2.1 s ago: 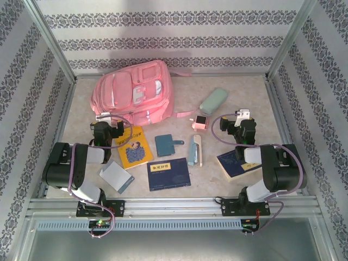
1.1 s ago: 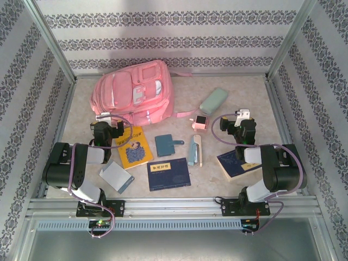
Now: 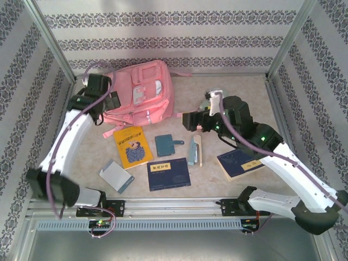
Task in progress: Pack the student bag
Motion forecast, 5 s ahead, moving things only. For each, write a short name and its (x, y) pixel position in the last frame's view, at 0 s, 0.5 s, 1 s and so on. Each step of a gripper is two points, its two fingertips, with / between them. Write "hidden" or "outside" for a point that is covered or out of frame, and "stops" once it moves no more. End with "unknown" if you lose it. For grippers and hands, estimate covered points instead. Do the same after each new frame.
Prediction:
pink backpack: (135, 94) (135, 94) (141, 92) (148, 89) (154, 87) (162, 89) (165, 91) (166, 94) stops
robot's left gripper: (90, 106)/(112, 100) (92, 112)/(109, 103) (95, 108)/(103, 101) (105, 102)/(105, 102) (116, 87)/(116, 87) (128, 95)/(128, 95) (133, 96)/(133, 95) (133, 96)/(133, 96) (137, 106)/(146, 104) (151, 130)/(161, 129) (156, 128)/(164, 126)
robot's right gripper: (185, 114)/(205, 110) (191, 127)/(206, 131) (192, 134)/(201, 135) (191, 131)/(196, 131) (194, 120)/(198, 120) (169, 99)/(179, 102) (151, 89)/(158, 92) (149, 91)/(149, 91) (151, 85)/(151, 85) (153, 80)/(153, 80) (153, 81)/(153, 81)

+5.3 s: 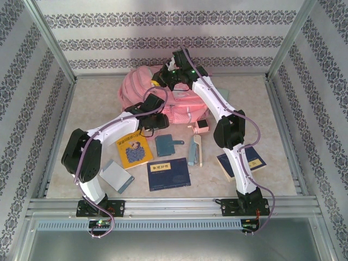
pink backpack: (165, 95) (166, 95) (167, 95) (167, 95) (168, 95) (169, 95) (171, 96) (175, 98) stops
robot's left gripper: (158, 125)/(165, 124) (160, 123)/(161, 123) (158, 129)/(164, 127) (159, 128)/(167, 127) (161, 126)/(163, 126) (159, 126)/(160, 126) (151, 123)/(152, 123) (132, 119)/(133, 118) (133, 114)/(133, 114) (132, 123)/(138, 123) (138, 117)/(141, 117)
robot's right gripper: (152, 81)/(152, 81) (153, 85)/(153, 85) (153, 86)/(153, 86) (152, 85)/(152, 86) (152, 84)/(152, 85) (155, 87)/(155, 87) (159, 90)/(159, 90) (163, 89)/(165, 90) (180, 92)/(187, 95) (184, 111)/(191, 113) (186, 113)/(191, 115)

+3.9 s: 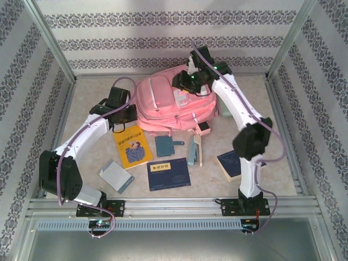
pink backpack: (176, 99) (176, 99) (176, 99) (176, 99) (175, 99) (173, 99) (171, 103) (169, 108) stops
robot's left gripper: (133, 115)/(133, 115) (132, 123)/(138, 123) (137, 118)/(141, 118) (139, 118)/(141, 118) (140, 120)/(140, 120) (137, 111)/(137, 111) (137, 118)/(137, 118) (137, 131)/(137, 131) (137, 136)/(137, 136) (137, 138)/(137, 138) (137, 139)/(137, 139)
robot's right gripper: (174, 86)/(182, 89) (184, 109)/(190, 111) (186, 113)/(192, 115) (186, 113)/(191, 115) (187, 116)/(191, 117) (179, 119)/(184, 120) (152, 121)/(162, 123) (147, 135)/(155, 128) (153, 123)/(161, 119) (150, 117)/(156, 117) (147, 120)/(147, 120)

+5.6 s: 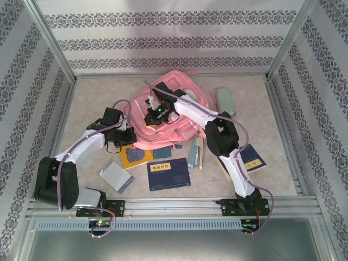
robot's left gripper: (136, 140)/(136, 140) (135, 142)/(138, 141) (135, 143)/(142, 141) (140, 141)/(145, 141) (139, 140)/(144, 140) (139, 139)/(145, 139) (139, 137)/(143, 137) (139, 138)/(145, 139) (136, 136)/(141, 137) (131, 134)/(140, 134) (134, 133)/(142, 133)
robot's right gripper: (146, 126)/(147, 126) (147, 115)/(148, 116) (147, 115)/(148, 115) (147, 115)/(147, 115) (146, 114)/(147, 114) (146, 114)/(147, 114) (148, 109)/(148, 109) (147, 105)/(147, 105) (147, 101)/(147, 101) (150, 98)/(150, 98) (149, 97)/(150, 97)

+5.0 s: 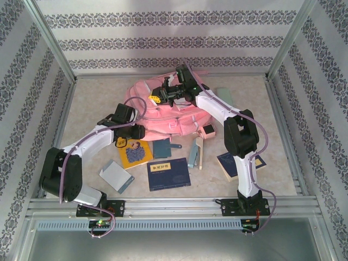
pink backpack: (169, 106) (171, 104) (171, 104) (172, 107) (170, 108) (164, 104) (144, 99) (142, 101) (142, 100) (144, 99) (146, 98)
robot's left gripper: (134, 132)/(142, 133) (135, 129)/(139, 129) (135, 128)/(136, 128) (125, 124)/(125, 124) (126, 122)/(126, 122) (129, 117)/(129, 117) (148, 132)/(148, 132) (152, 130)/(152, 130) (151, 128)/(152, 128) (149, 126)/(149, 126) (144, 128)/(144, 128)
robot's right gripper: (150, 97)/(150, 98) (149, 98)/(149, 98) (149, 98)/(149, 99) (155, 105)/(155, 105) (172, 115)/(173, 115) (177, 129)/(177, 129) (184, 99)/(190, 100) (166, 116)/(171, 122) (157, 114)/(161, 121) (159, 116)/(159, 116) (171, 109)/(171, 109)

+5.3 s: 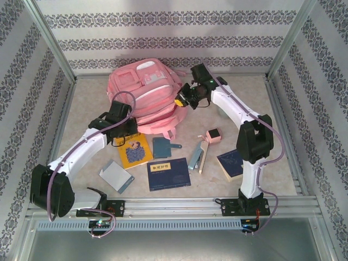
robot's left gripper: (133, 128)/(133, 128) (137, 126)/(137, 126) (147, 119)/(147, 118) (148, 116)/(148, 116) (149, 117)/(149, 117) (143, 125)/(145, 125) (136, 129)/(146, 127) (134, 126)/(143, 124) (135, 130)/(143, 128) (135, 131)/(143, 130) (135, 127)/(144, 125)
robot's right gripper: (177, 102)/(177, 102) (178, 92)/(184, 98) (161, 111)/(169, 120) (165, 113)/(172, 122) (165, 125)/(172, 133) (165, 128)/(165, 129) (163, 113)/(163, 113) (164, 118)/(165, 119) (164, 122)/(167, 126) (166, 125)/(167, 126) (161, 103)/(161, 103)

